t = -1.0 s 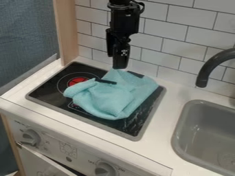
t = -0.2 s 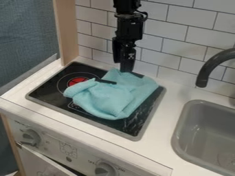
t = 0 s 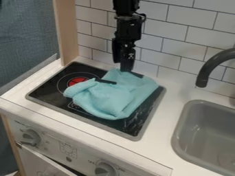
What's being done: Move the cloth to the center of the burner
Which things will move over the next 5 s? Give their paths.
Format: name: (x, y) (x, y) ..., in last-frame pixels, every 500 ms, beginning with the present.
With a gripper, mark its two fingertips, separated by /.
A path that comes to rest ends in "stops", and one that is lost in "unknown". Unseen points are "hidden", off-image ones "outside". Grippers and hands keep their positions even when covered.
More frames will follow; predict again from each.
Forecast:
light blue cloth: (113, 94) (113, 94) (113, 94) (113, 94) (111, 94) (106, 92) (101, 90) (94, 104) (95, 108) (94, 106) (93, 104)
black robot gripper: (126, 73)/(117, 62) (124, 74)/(114, 65) (117, 80)/(108, 69) (117, 80)/(112, 74) (113, 77)/(112, 75) (106, 71)/(105, 68) (100, 65)/(98, 62) (86, 103)/(85, 100) (88, 119)/(87, 114) (92, 114)/(90, 109) (95, 109)/(94, 104)

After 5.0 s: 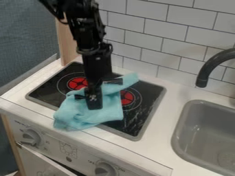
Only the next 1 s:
light blue cloth: (93, 104) (95, 100) (96, 96)
black robot gripper: (95, 109)/(94, 104) (95, 95)/(91, 86) (94, 81)/(87, 68)

